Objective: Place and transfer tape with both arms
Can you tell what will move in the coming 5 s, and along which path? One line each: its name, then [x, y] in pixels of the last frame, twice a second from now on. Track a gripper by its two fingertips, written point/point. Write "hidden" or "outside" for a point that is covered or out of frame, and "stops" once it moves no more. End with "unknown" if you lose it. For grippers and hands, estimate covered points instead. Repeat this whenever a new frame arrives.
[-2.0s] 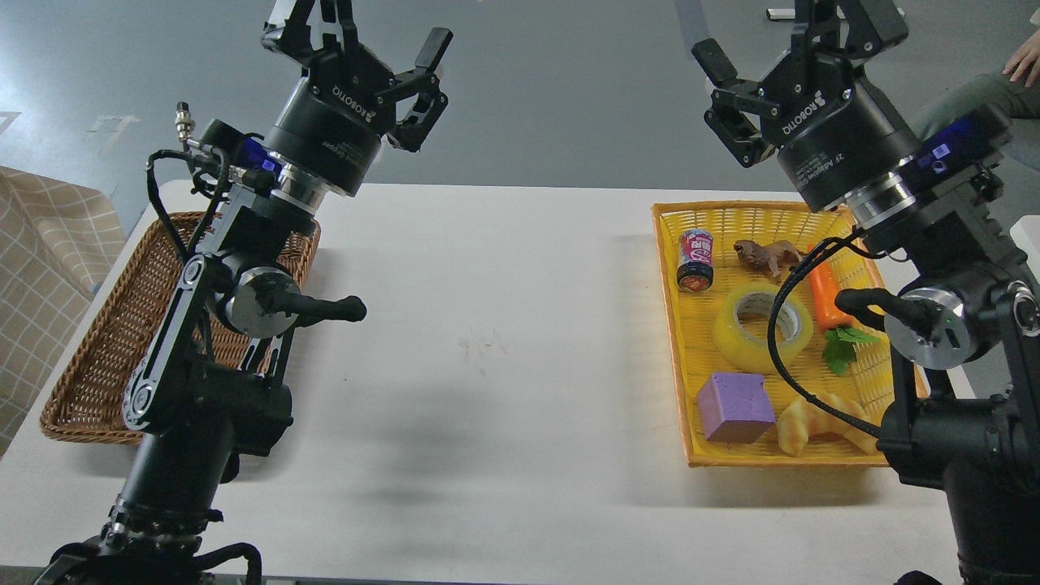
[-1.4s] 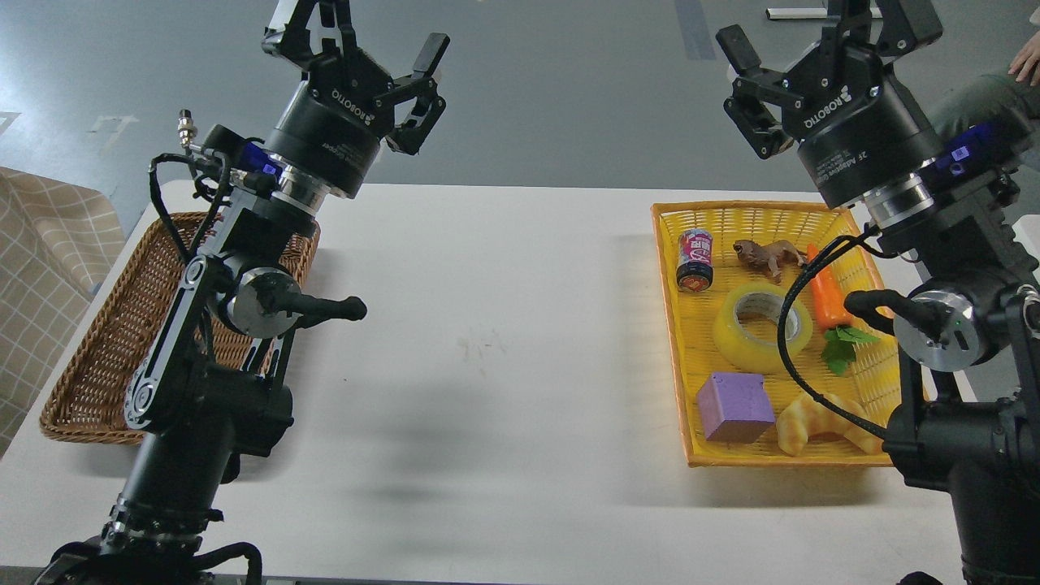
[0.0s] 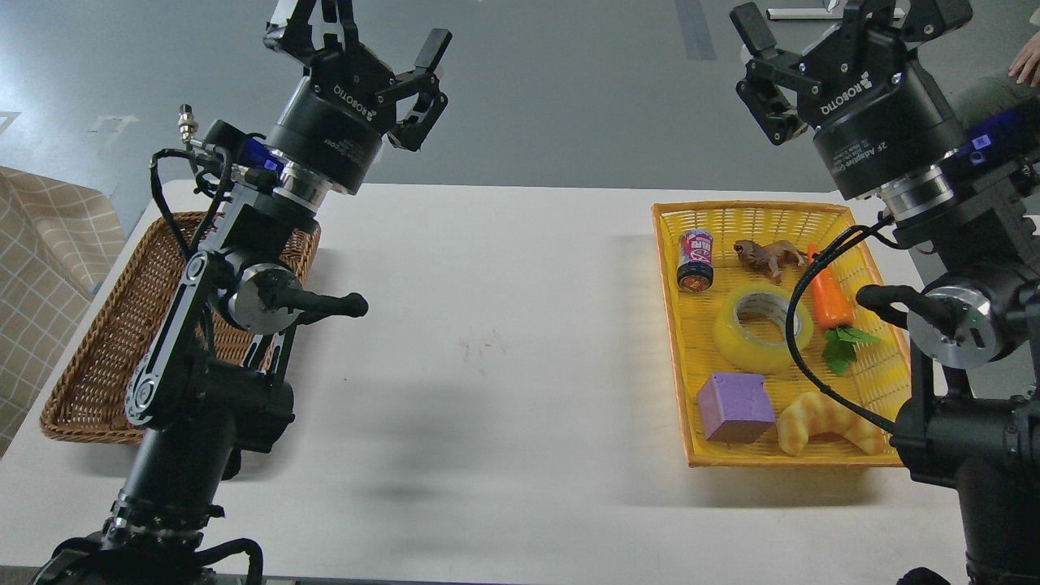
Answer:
robot's right gripper: outside outside/[735, 19] outside [904, 3]/[942, 49] [881, 134]/[937, 154] [862, 233]/[930, 228] [803, 288]/[864, 285] [793, 307]/[853, 306] [778, 309]/[838, 306] [776, 303]/[835, 301] [769, 302]/[828, 301]

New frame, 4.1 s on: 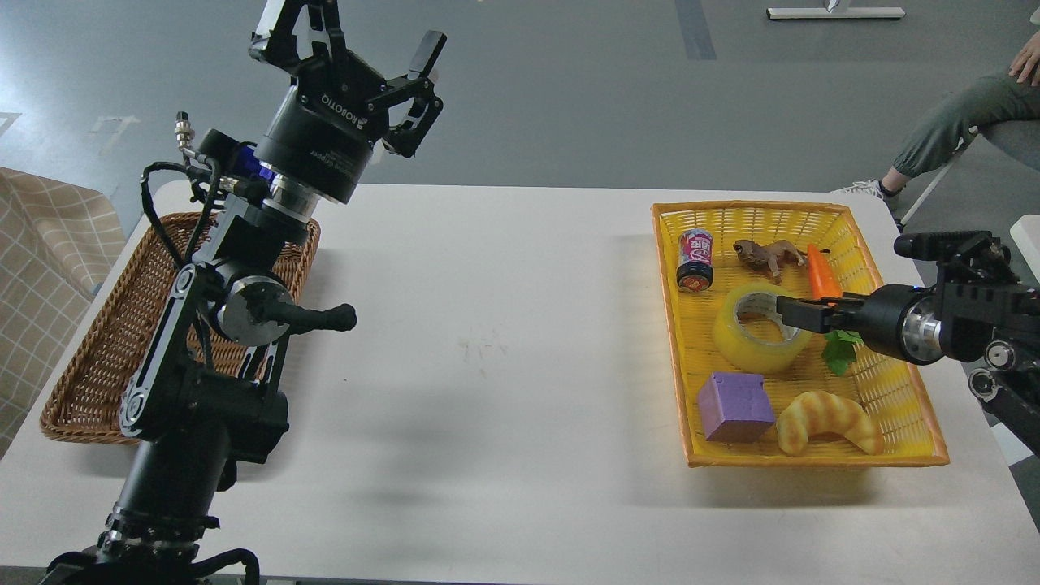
yellow tape roll: [762, 328] [762, 328] [762, 328] [762, 328] [762, 328] [758, 329] [751, 330] [756, 321] [757, 301] [738, 253] [675, 208]
robot's left gripper: outside/[432, 29] outside/[427, 28] outside/[416, 23] outside/[414, 22] stops
robot's right gripper: [777, 305]/[837, 302] [778, 301]/[837, 299] [767, 302]/[825, 301] [761, 311]/[819, 310] [758, 325]/[815, 324] [754, 313]/[791, 312] [762, 315]/[780, 315] [785, 310]/[795, 310] [785, 294]/[795, 293] [772, 236]/[782, 235] [701, 180]/[711, 177]

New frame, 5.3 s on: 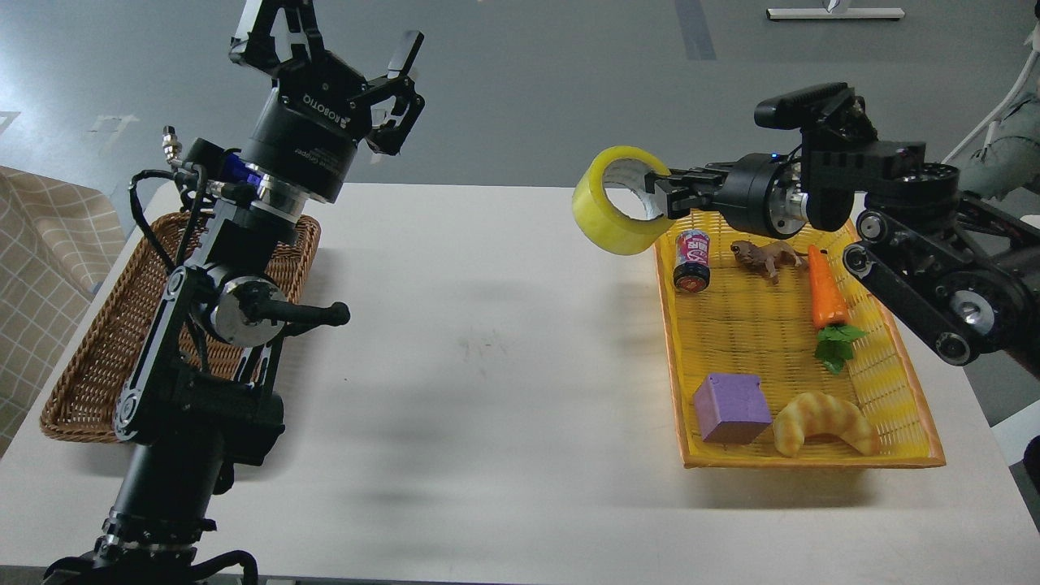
yellow tape roll: [624, 200] [559, 254] [520, 305] [516, 327] [517, 342] stops
robot's left gripper: outside/[408, 28] outside/[404, 27] outside/[398, 28] outside/[393, 34] outside/[391, 35] outside/[383, 39] outside/[384, 41] outside/[414, 55] [352, 19]/[421, 87] [378, 25]/[438, 95] [398, 42]/[448, 112]
robot's right gripper: [638, 187]/[648, 184] [556, 239]/[566, 235] [533, 294]/[542, 289] [534, 320]/[545, 314] [525, 326]/[555, 311] [506, 255]/[560, 237] [548, 150]/[599, 149] [780, 29]/[759, 97] outside/[848, 1] outside/[807, 10] outside/[824, 9]

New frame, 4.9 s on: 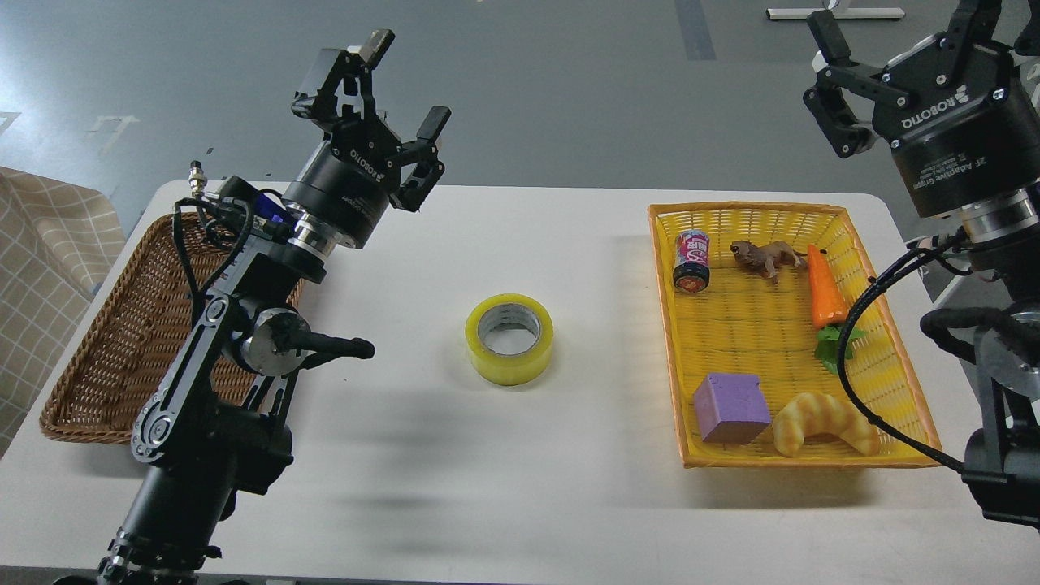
robot's left gripper: [393, 39]/[444, 109] [401, 46]/[450, 116] [386, 22]/[442, 93] outside/[428, 44] [500, 92]/[490, 139] [572, 217]/[516, 203] [526, 280]/[475, 252] [499, 308]/[450, 278] [507, 311]/[458, 286] stops
robot's right gripper: outside/[826, 7] outside/[821, 4] outside/[802, 17] outside/[799, 26] outside/[800, 30] outside/[807, 19] outside/[840, 6] outside/[835, 8] outside/[837, 32] outside/[856, 32] outside/[859, 50]

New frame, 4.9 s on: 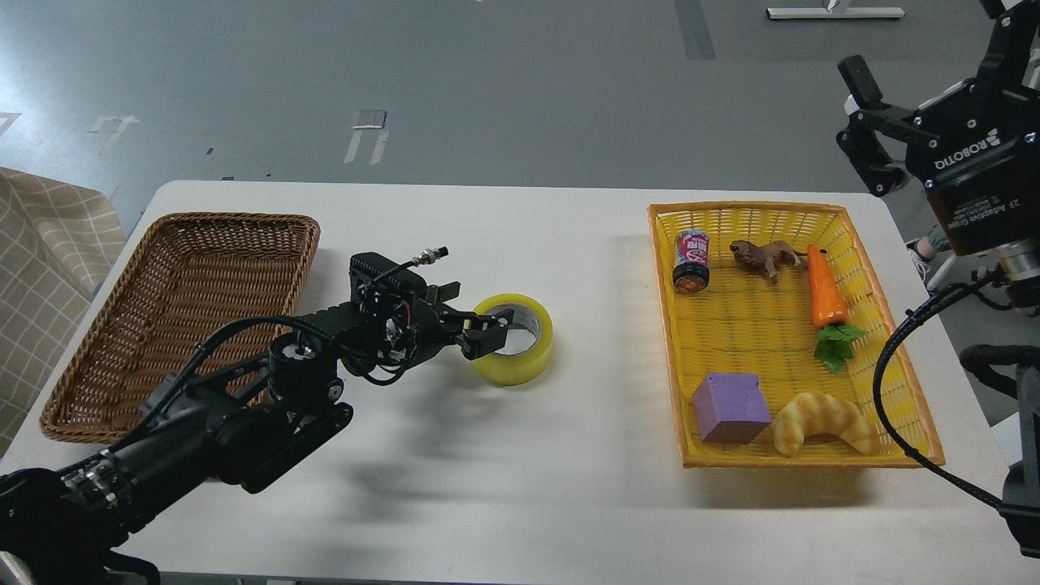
yellow tape roll: [510, 340] [510, 340] [510, 340] [510, 340] [516, 344] [520, 350] [515, 351] [520, 340] [510, 330] [510, 267] [454, 221]
robot's left gripper: [511, 315]/[461, 290] [514, 320]/[465, 296] [508, 325]/[461, 301] [509, 325]/[464, 303] [516, 337]/[486, 318] [512, 333]/[495, 322] [498, 324]/[498, 324] [503, 311]/[503, 311] [492, 302]/[492, 302] [491, 239]/[491, 239] [433, 192]/[433, 192]
robot's right gripper: outside/[855, 51] outside/[880, 40] outside/[894, 31] outside/[905, 33] outside/[908, 31] outside/[914, 37] outside/[919, 35] outside/[924, 29] outside/[925, 29] outside/[925, 17] outside/[922, 18]

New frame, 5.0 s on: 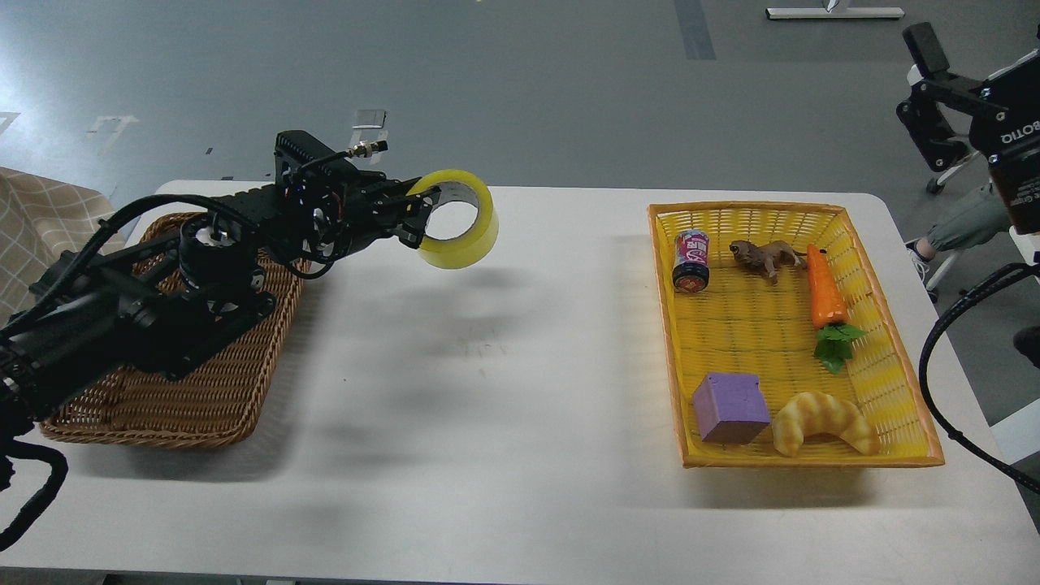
yellow tape roll: [452, 219] [382, 198] [297, 179] [232, 249] [208, 285] [211, 304] [219, 301] stops
robot's left gripper: [431, 191]/[431, 191] [360, 169]/[360, 169] [271, 150]/[271, 150] [199, 227]/[199, 227] [178, 259]/[178, 259] [192, 287]/[133, 261] [193, 239]/[133, 232] [333, 137]/[315, 175] [393, 37]/[416, 102] outside/[452, 54] outside/[492, 55]
robot's right gripper: outside/[922, 18] outside/[923, 8] outside/[920, 9] outside/[900, 4] outside/[896, 14] outside/[897, 12] outside/[897, 14] outside/[887, 11] outside/[830, 34] outside/[793, 39] outside/[777, 31]

